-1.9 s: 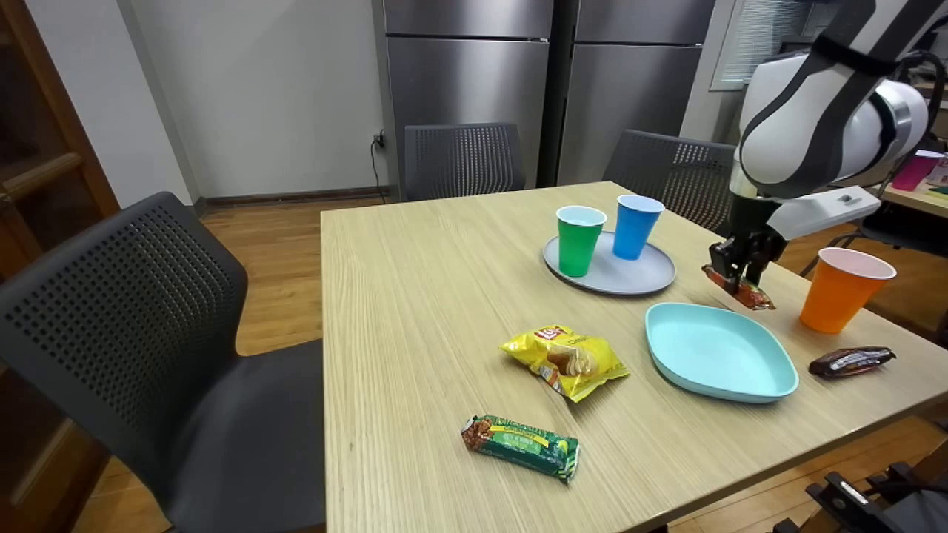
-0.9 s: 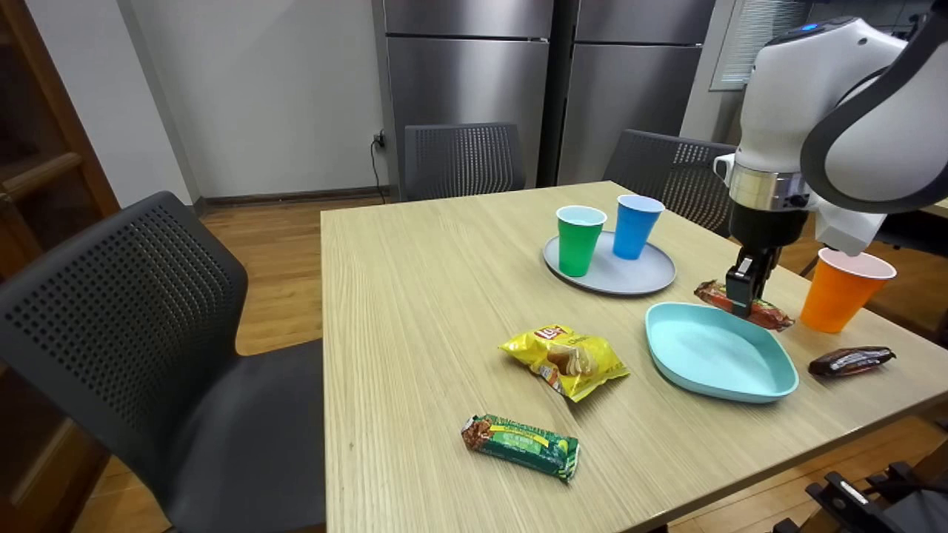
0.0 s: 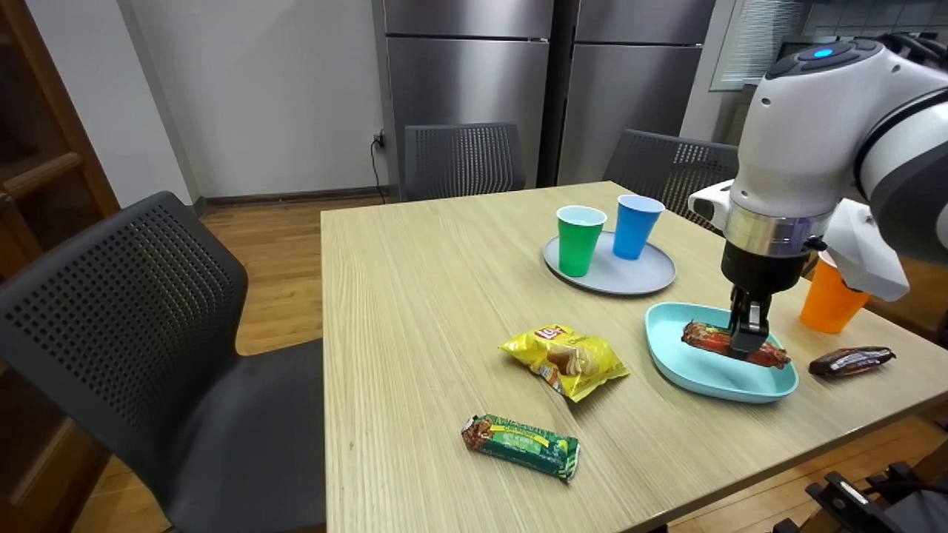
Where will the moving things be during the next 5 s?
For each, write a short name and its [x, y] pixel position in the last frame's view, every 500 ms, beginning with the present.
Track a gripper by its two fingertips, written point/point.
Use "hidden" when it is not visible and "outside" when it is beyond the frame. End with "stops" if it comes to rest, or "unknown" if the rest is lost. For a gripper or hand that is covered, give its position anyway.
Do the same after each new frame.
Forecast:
orange granola bar: [736, 346] [736, 358] [731, 369] stops
gripper: [734, 333]/[736, 354] [734, 343]/[737, 367] [733, 324]/[737, 372] [753, 315]/[734, 353] [777, 305]/[737, 328] [778, 303]/[736, 325] [785, 294]/[745, 317] [812, 259]/[767, 278] [837, 235]/[792, 250] [843, 228]/[801, 241] [844, 241]/[805, 254]

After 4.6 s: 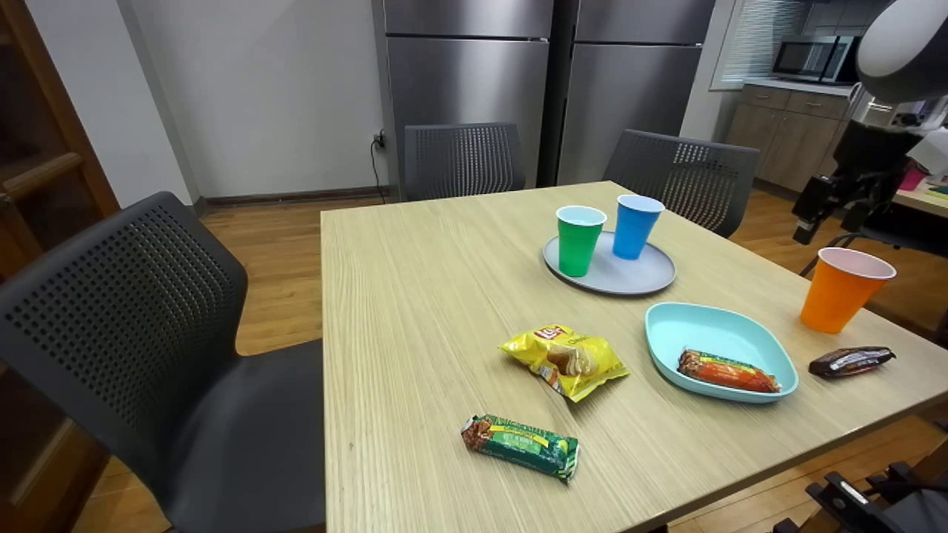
orange plastic cup: [843, 289] [843, 289] [843, 289] [840, 288] [828, 287] [801, 280] [760, 256] [727, 236] [707, 225] stops
gripper: [845, 229]/[804, 242] [842, 246]/[804, 260] [836, 270]/[800, 284] [823, 280]/[802, 288] [810, 286]/[808, 286] [795, 279]/[794, 280] [749, 260]/[749, 261] [719, 236]/[718, 237] [702, 230]/[702, 231] stops

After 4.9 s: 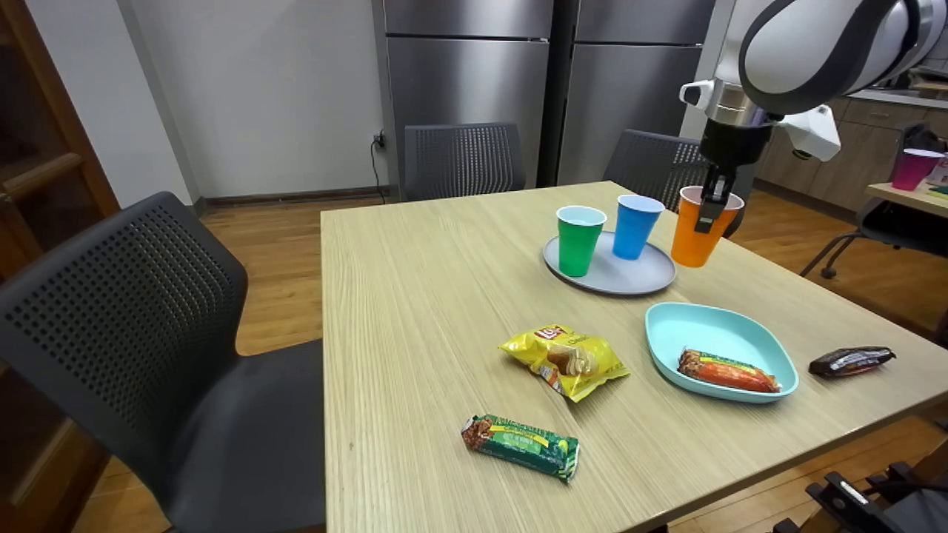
orange plastic cup: [704, 225] [721, 225] [739, 225] [747, 222] [735, 212] [724, 202] [660, 167] [657, 168] [658, 197] [655, 221] [652, 238]
gripper: [701, 230]/[701, 231] [723, 233]/[723, 234] [741, 230]/[741, 231] [744, 228]/[744, 229] [745, 224]/[744, 225] [720, 206]/[720, 207] [643, 162]/[642, 163] [647, 160]/[646, 160] [648, 198]/[647, 199] [645, 221]/[644, 222] [642, 240]/[641, 241]

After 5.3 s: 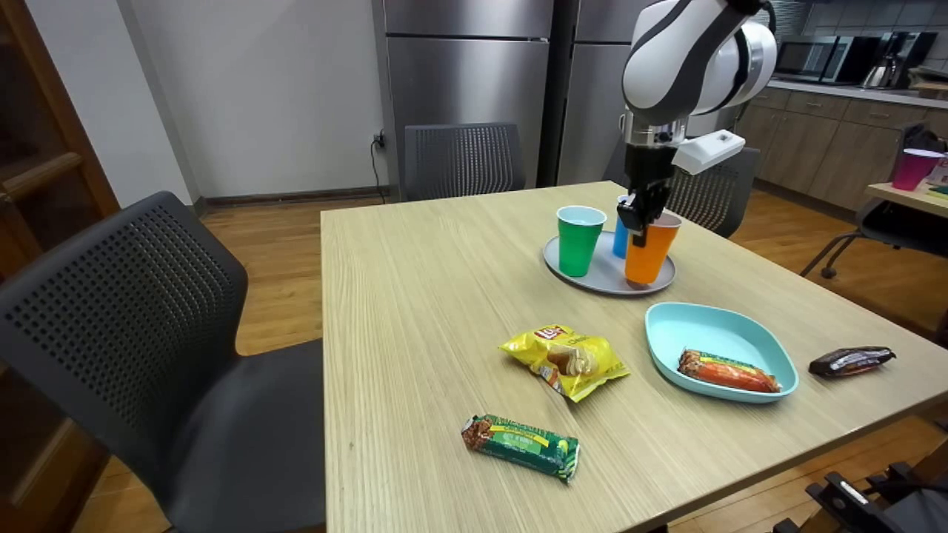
gripper: [640, 245]/[639, 245] [639, 246]/[638, 247] [639, 245]/[638, 246] [639, 245]/[638, 246] [640, 246]/[637, 249] [648, 237]/[631, 252] [668, 215]/[644, 234] [694, 204]/[668, 220] [715, 207]/[688, 223] stops

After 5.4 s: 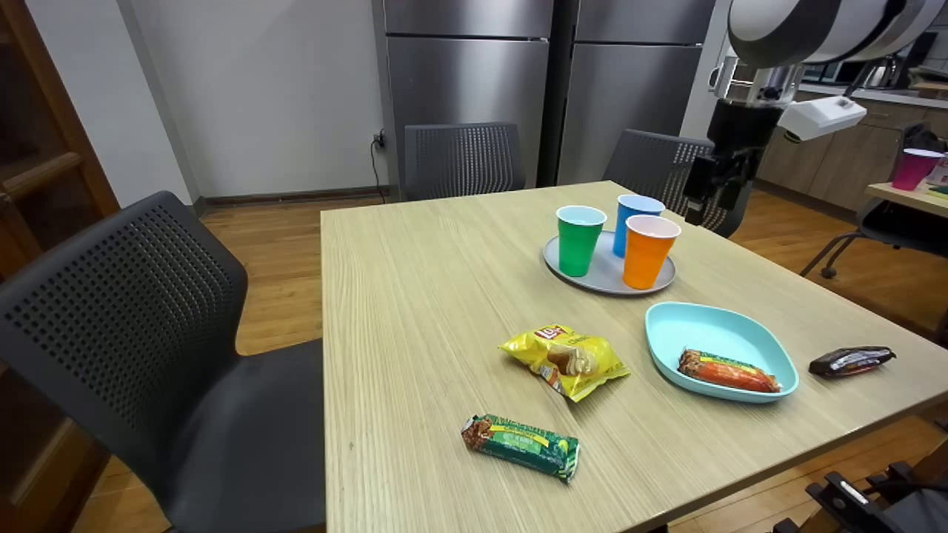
gripper: [723, 208]/[696, 223] [746, 208]/[730, 222] [761, 227]/[760, 249] [788, 244]/[806, 272] [817, 263]/[858, 294] [847, 286]/[905, 319] [835, 309]/[891, 345] [834, 314]/[890, 350] [834, 322]/[892, 358] [825, 334]/[884, 371] [815, 339]/[872, 375]

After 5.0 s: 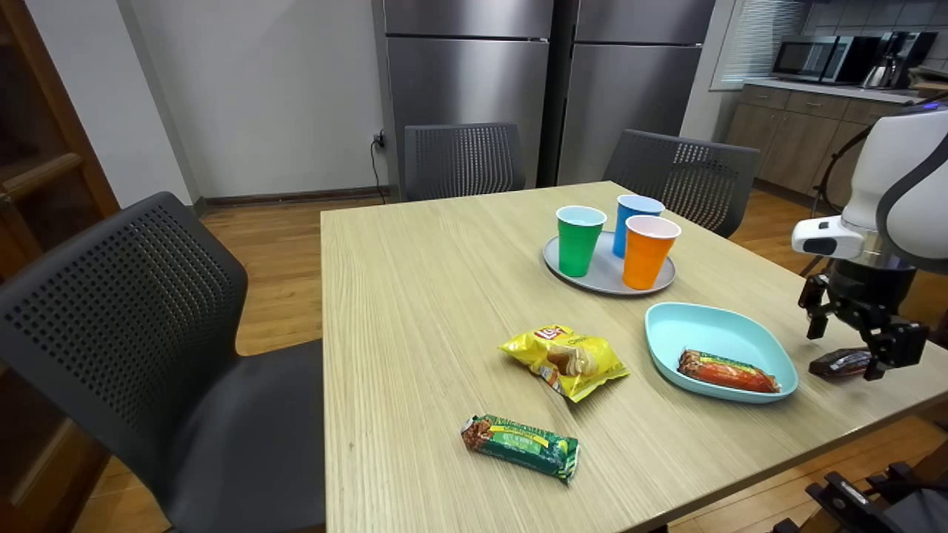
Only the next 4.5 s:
dark brown chocolate bar: [850, 361] [843, 355] [840, 349] [830, 343] [820, 337] [774, 334] [734, 321] [725, 314] [707, 336] [700, 343]
gripper: [815, 339]/[872, 375] [824, 351]/[848, 367] [835, 353]/[844, 359] [848, 346]/[858, 352] [833, 341]/[844, 347] [761, 343]/[769, 349] [715, 325]/[721, 331] [714, 317]/[720, 323] [711, 319]/[722, 331] [709, 309]/[743, 343]

